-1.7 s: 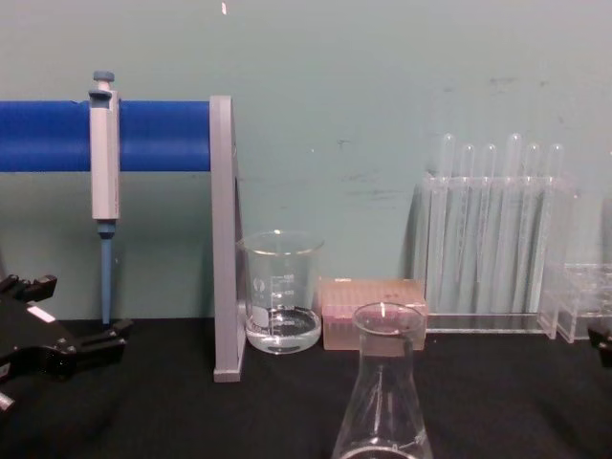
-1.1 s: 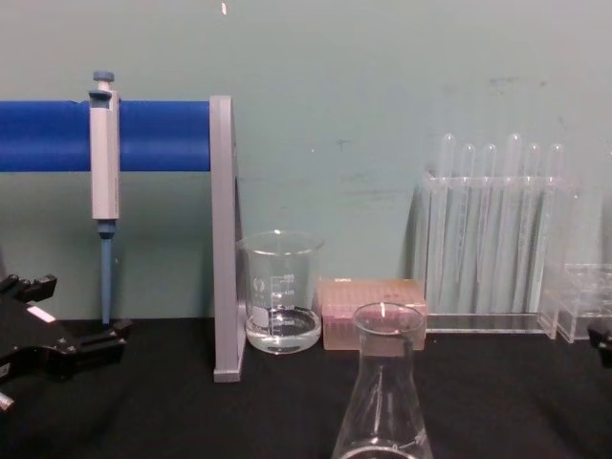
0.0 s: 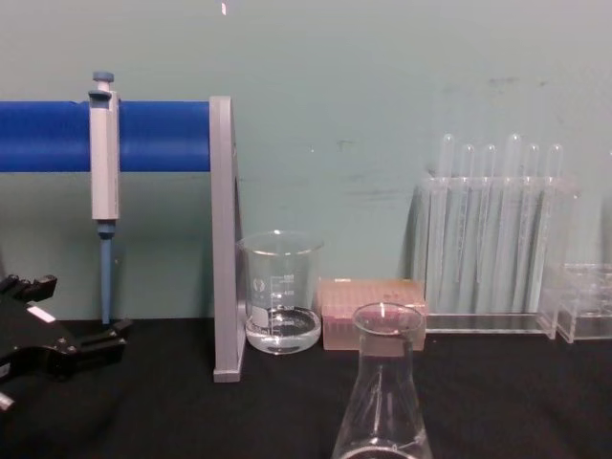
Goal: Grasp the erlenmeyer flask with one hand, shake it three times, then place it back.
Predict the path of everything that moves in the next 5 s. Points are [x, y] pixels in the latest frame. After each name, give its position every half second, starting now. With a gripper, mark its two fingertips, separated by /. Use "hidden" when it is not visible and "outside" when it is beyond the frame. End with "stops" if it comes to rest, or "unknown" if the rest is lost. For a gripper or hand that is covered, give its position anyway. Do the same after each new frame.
robot's right gripper: outside outside [550, 346]/[589, 298] [478, 362]/[509, 311] [433, 379]/[461, 326] [396, 381]/[426, 331] [372, 374]/[405, 328] [359, 378]/[392, 329] [354, 372]/[388, 323] stops

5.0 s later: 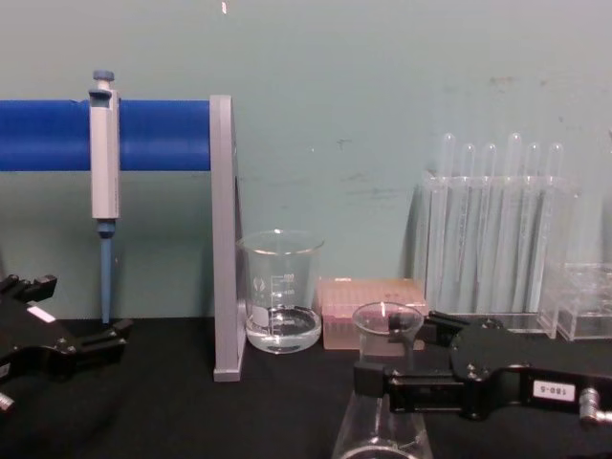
glass erlenmeyer flask: [383, 424] [384, 423] [384, 422] [384, 422] [389, 398] [410, 335] [471, 255] [524, 237] [523, 240] [395, 252] [339, 260]
robot's right gripper: [355, 370]/[390, 322] [355, 370]/[389, 323] [361, 358]/[381, 331] [364, 355]/[379, 334] [366, 352]/[381, 331] [391, 254]/[410, 240] [456, 161]/[484, 155] [538, 157]/[574, 151] [518, 160]/[552, 154] [385, 167]/[414, 154] [298, 177]/[327, 160]

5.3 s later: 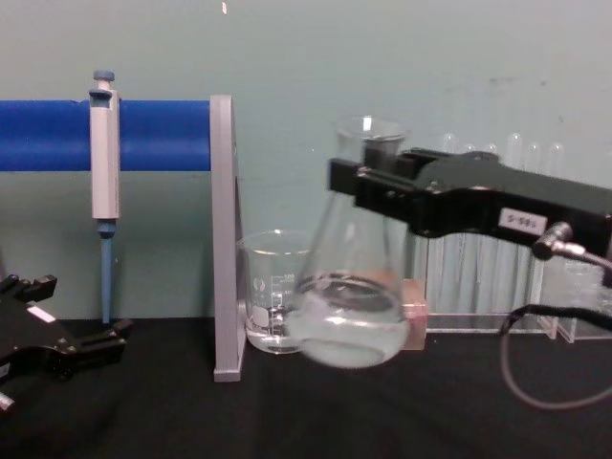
glass erlenmeyer flask: [356, 253] [508, 232] [574, 246] [440, 264] [341, 279] [423, 257] [512, 245] [522, 247] [426, 263] [388, 280] [391, 312]
robot's right gripper: [333, 169]/[362, 156] [490, 153]/[522, 145] [571, 168]/[605, 162] [433, 181]/[463, 171] [322, 192]/[352, 179] [380, 177]/[409, 166] [512, 165]/[544, 157] [522, 168]/[554, 160] [409, 179]/[439, 168] [367, 192]/[396, 178] [371, 225]/[397, 210]

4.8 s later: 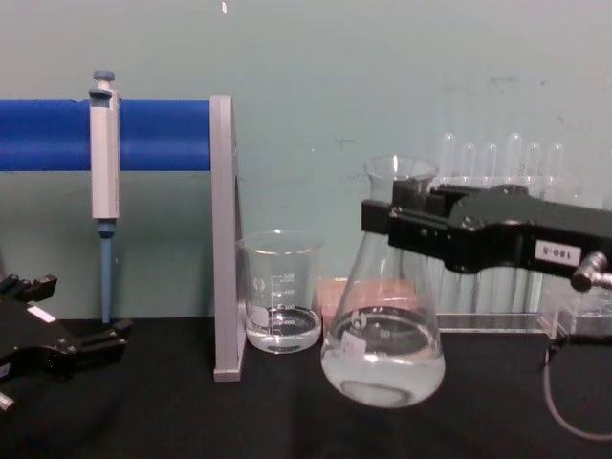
glass erlenmeyer flask: [388, 294] [394, 339] [398, 374] [395, 397] [395, 409] [395, 420] stops
robot's right gripper: [369, 208]/[396, 193] [373, 253]/[397, 237] [376, 290]/[399, 274] [373, 316]/[396, 299] [372, 337]/[394, 319] [371, 348]/[393, 330] [372, 353]/[393, 335] [371, 356]/[392, 338] [372, 357]/[393, 338] [364, 367]/[400, 336] [360, 371]/[407, 331]

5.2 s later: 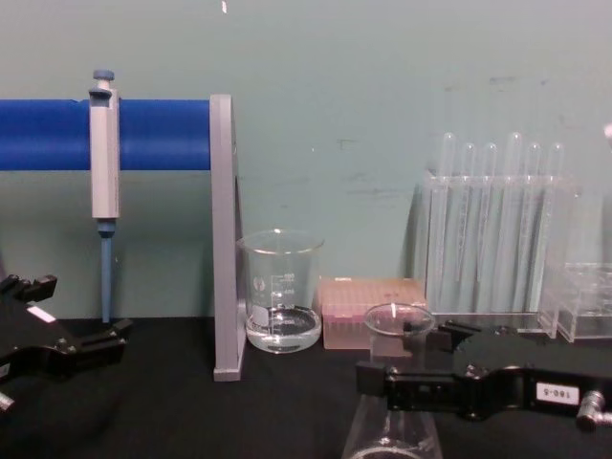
robot's right gripper: [360, 371]/[407, 330] [360, 373]/[407, 332] [377, 394]/[422, 348] [456, 419]/[495, 367] [531, 302]/[590, 275] [564, 259]/outside [567, 329]/outside [562, 341]/outside stops

